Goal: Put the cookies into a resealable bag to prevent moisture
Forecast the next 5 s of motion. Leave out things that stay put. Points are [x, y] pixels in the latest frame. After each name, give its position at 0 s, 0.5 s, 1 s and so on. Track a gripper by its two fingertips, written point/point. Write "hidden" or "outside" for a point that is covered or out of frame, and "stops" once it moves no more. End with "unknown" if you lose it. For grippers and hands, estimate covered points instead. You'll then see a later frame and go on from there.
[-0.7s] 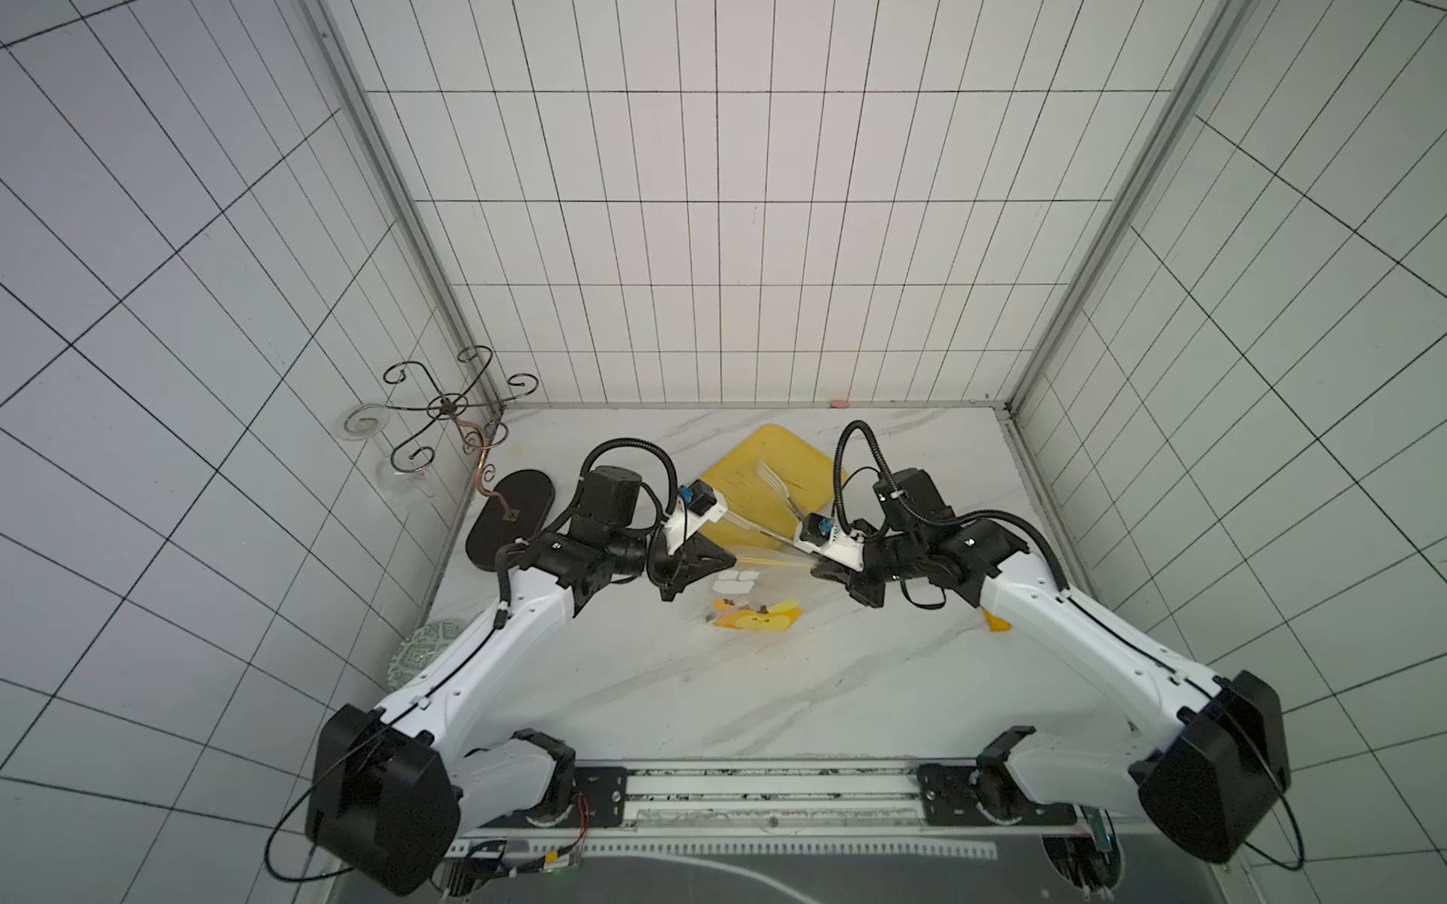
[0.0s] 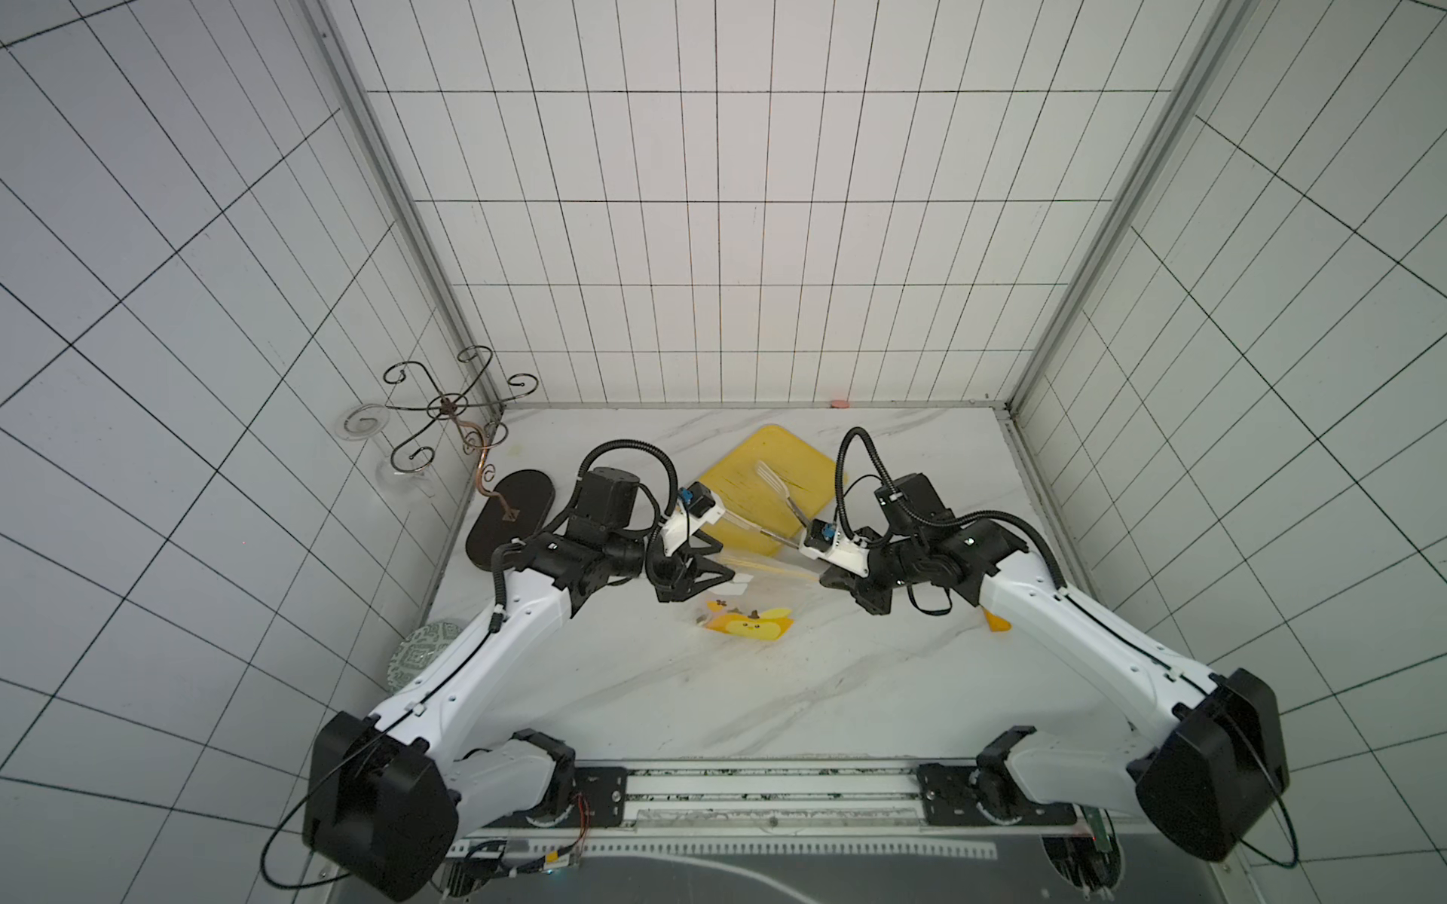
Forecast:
left gripper: [723, 545]/[735, 574] [748, 568]/[756, 585] [762, 583]/[769, 593] [758, 584]/[763, 591] [740, 581]/[743, 588] [727, 581]/[729, 588] [729, 574]/[731, 579] stops
right gripper: [821, 579]/[821, 583] [816, 582]/[816, 586] [814, 585]/[814, 590] [814, 588]/[814, 592] [814, 583]/[814, 588] [818, 583]/[818, 588] [787, 571]/[781, 584] [774, 571]/[771, 580] [785, 567]/[784, 572] [804, 559]/[804, 564] [815, 566]/[815, 570]

